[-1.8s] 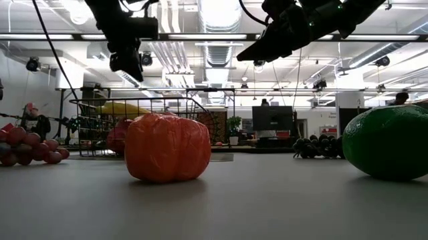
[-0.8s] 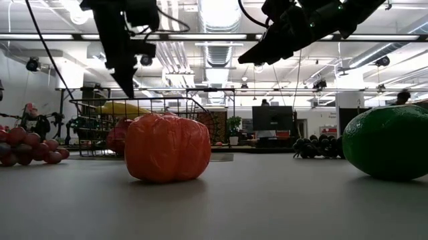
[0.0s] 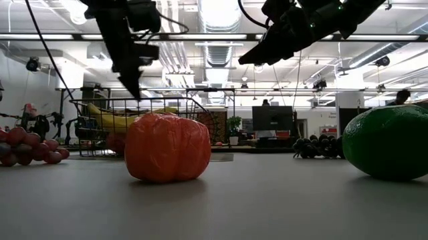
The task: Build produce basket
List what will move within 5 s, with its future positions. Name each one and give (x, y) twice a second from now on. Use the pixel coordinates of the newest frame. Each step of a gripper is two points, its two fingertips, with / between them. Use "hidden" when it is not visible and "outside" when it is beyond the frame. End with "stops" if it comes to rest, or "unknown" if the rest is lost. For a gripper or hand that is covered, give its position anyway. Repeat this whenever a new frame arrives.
yellow banana: (127, 120) (127, 121) (122, 128) (116, 135) stops
black grape bunch: (320, 147) (320, 147) (320, 147) (320, 147) (320, 147) (320, 147) (320, 147) (319, 147) (315, 146) (288, 129) (248, 102)
robot's left gripper: (137, 100)/(137, 100) (129, 115)/(129, 115) (127, 117)/(127, 117) (147, 94)/(147, 94) (184, 52)/(184, 52) (186, 57)/(186, 57) (186, 57)/(186, 57) (186, 57)/(186, 57) (186, 57)/(186, 57) (189, 52)/(189, 52) (189, 31)/(189, 31)
robot's right gripper: (240, 61)/(240, 61) (241, 64)/(241, 64) (242, 64)/(242, 64) (242, 65)/(242, 65) (246, 77)/(246, 77) (281, 111)/(287, 113) (297, 136)/(311, 133) (303, 154)/(313, 148) (300, 145)/(303, 144) (282, 128)/(282, 127) (229, 67)/(229, 67)

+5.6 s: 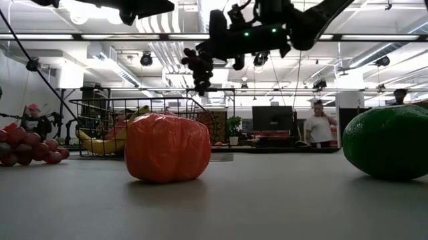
black grape bunch: (199, 69) (187, 100) (179, 119) stops
red-yellow mango: hidden hidden hidden hidden hidden hidden hidden hidden hidden (350, 129) (300, 142)
robot's left gripper: (173, 9)/(173, 9) (166, 10)/(166, 10) (165, 14)/(165, 14) (172, 27)/(172, 27) (174, 26)/(175, 26) (175, 24)/(175, 23) (175, 24)/(175, 24) stops
robot's right gripper: (198, 49)/(198, 49) (176, 71)/(178, 72) (175, 71)/(184, 78) (220, 64)/(224, 70) (272, 68)/(275, 82) (364, 81)/(363, 96) outside/(412, 116) (424, 134)/(404, 133) (412, 134)/(408, 134) (375, 115)/(372, 116) (318, 90)/(318, 91)

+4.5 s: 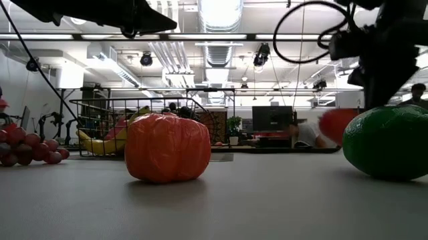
red-yellow mango: (350, 129) (300, 142) (280, 145) (279, 144) (274, 144) (277, 145) (277, 145) (267, 118) (256, 94) (245, 76) (234, 58)
robot's left gripper: (175, 26)/(175, 26) (175, 27)/(175, 27) (175, 27)/(175, 27) (175, 27)/(175, 27) (175, 28)/(175, 28) (175, 28)/(175, 28) (175, 28)/(175, 28) (175, 28)/(175, 28) (175, 21)/(175, 21) (186, 12)/(186, 12) (204, 23)/(207, 12)
robot's right gripper: (375, 115)/(372, 116) (318, 90)/(318, 91) (304, 102)/(304, 101) (290, 137)/(279, 125) (279, 147)/(269, 138) (277, 151)/(270, 142) (275, 150)/(271, 145) (265, 125)/(264, 124) (244, 76)/(243, 83) (237, 47)/(234, 56) (231, 49)/(228, 57)

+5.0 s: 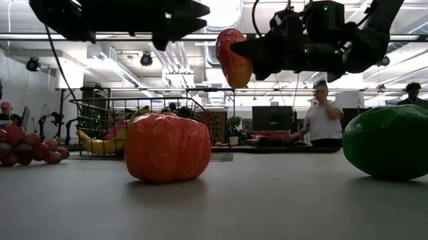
red-yellow mango: (234, 58) (234, 60) (234, 61) (234, 62) (224, 67) (200, 78) (176, 90) (161, 102) (161, 112) (161, 122) (160, 127)
robot's left gripper: (204, 23)/(207, 12) (227, 32)/(234, 20) (227, 35)/(234, 23) (227, 40)/(234, 31) (229, 39)/(233, 33) (213, 43)/(218, 39) (162, 54)/(169, 56) (166, 80)/(174, 81) (167, 87)/(177, 89) (166, 81)/(178, 84) (164, 48)/(175, 47)
robot's right gripper: (231, 49)/(228, 57) (231, 52)/(228, 59) (231, 52)/(228, 59) (231, 53)/(228, 60) (231, 51)/(227, 62) (238, 39)/(235, 55) (248, 46)/(245, 62) (245, 55)/(244, 71) stops

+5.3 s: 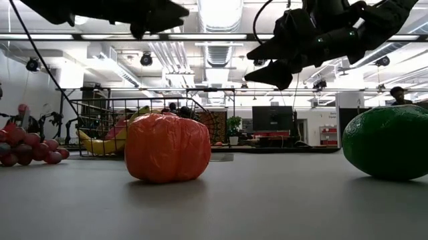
green avocado: (393, 143) (393, 143) (393, 143) (393, 143) (393, 143) (393, 143) (393, 143) (393, 143) (388, 143) (368, 126) (328, 84)
robot's left gripper: (181, 24)/(186, 16) (189, 20)/(192, 11) (189, 20)/(192, 11) (189, 21)/(192, 10) (189, 19)/(192, 8) (189, 20)/(192, 8) (189, 19)/(192, 7) (188, 17)/(191, 5) (188, 17)/(191, 5) (188, 12)/outside outside
robot's right gripper: (247, 58)/(245, 77) (249, 50)/(246, 75) (272, 67)/(269, 91) (314, 96)/(314, 119) (324, 65)/(335, 96) (339, 69)/(356, 88) (362, 71)/(384, 83) (359, 87)/(390, 94) (382, 142)/(403, 134) (328, 116)/(335, 114) (265, 30)/(262, 36)

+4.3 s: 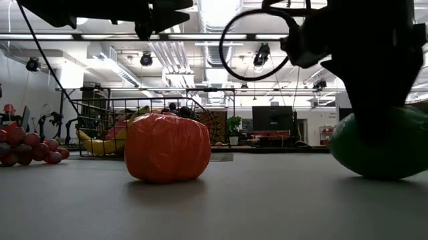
green avocado: (384, 143) (344, 101) (305, 59) (265, 17) (265, 18) (240, 40) (164, 52) (131, 81) (126, 88) (105, 116) (99, 123)
robot's left gripper: (188, 17)/(191, 5) outside outside outside (265, 11)/outside (249, 30)/(261, 18) (158, 38)/(173, 40) (128, 73)/(144, 75) (123, 76)/(141, 79) (119, 73)/(143, 75) (155, 50)/(175, 40)
robot's right gripper: (377, 142)/(388, 138) (279, 53)/(283, 55) (271, 4)/(266, 17) (268, 17)/(265, 27) (268, 18)/(264, 27) (271, 11)/(268, 28) (289, 18)/(286, 35) (290, 22)/(288, 39) stops

